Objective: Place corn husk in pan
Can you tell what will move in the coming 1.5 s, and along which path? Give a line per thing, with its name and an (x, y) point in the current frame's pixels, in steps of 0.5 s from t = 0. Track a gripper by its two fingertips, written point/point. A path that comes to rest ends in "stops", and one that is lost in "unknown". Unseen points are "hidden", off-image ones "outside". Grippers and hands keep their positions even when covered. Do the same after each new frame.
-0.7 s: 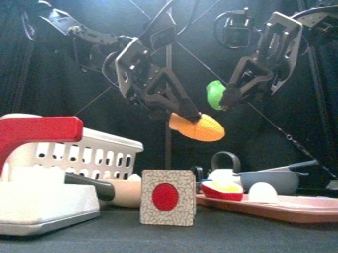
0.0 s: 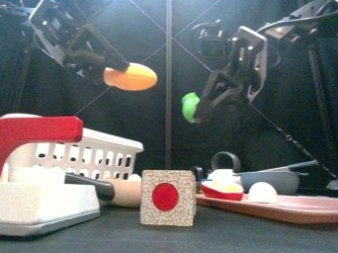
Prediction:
orange toy corn cob: (130, 77) (123, 77) stops
green toy pepper: (192, 108) (150, 128) (133, 134) hidden
left gripper: (126, 68)/(111, 83) (118, 69)/(104, 83) stops
right gripper: (195, 117)/(198, 121) (151, 139)/(154, 144) (131, 145)/(135, 153) (128, 144)/(134, 155)

